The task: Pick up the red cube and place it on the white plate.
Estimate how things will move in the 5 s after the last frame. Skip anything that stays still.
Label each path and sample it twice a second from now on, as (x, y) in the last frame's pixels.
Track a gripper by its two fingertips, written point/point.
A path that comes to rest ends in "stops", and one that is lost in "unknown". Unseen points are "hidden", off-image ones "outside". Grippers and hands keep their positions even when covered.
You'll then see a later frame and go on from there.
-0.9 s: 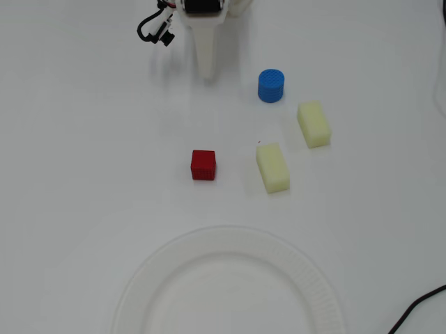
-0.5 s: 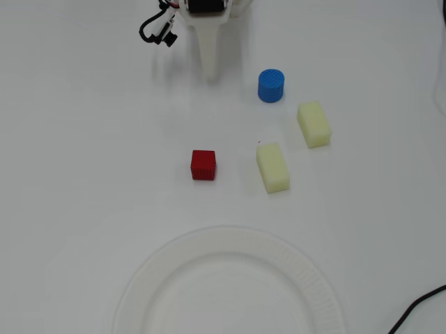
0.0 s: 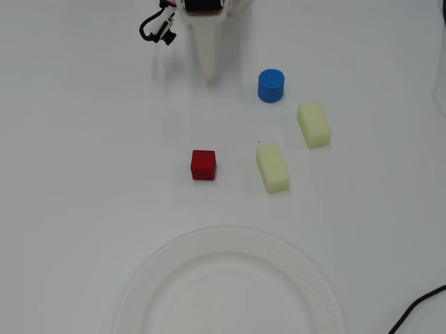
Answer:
red cube: (203, 165) (203, 165) (203, 165) (203, 165) (206, 163) (218, 155) (229, 146) (231, 169) (227, 213) (222, 250) (218, 261)
white robot gripper: (209, 77)/(210, 76) (218, 117)/(218, 115) (219, 150)/(219, 141) (206, 172)/(209, 148) (199, 187)/(202, 153) (214, 174)/(213, 147) (228, 161)/(224, 141) (230, 180)/(227, 164) (224, 222)/(223, 207) (217, 237)/(218, 227) (205, 150)/(206, 153)

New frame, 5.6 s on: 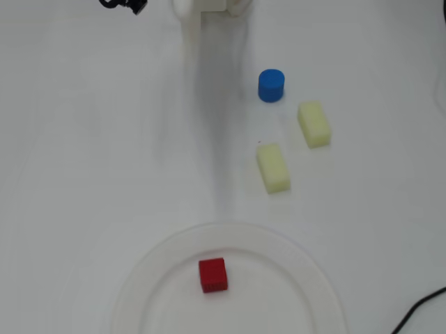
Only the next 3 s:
white robot gripper: (191, 46)/(191, 64) (197, 65)/(198, 73) (203, 85)/(204, 82) (212, 83)/(212, 80) stops

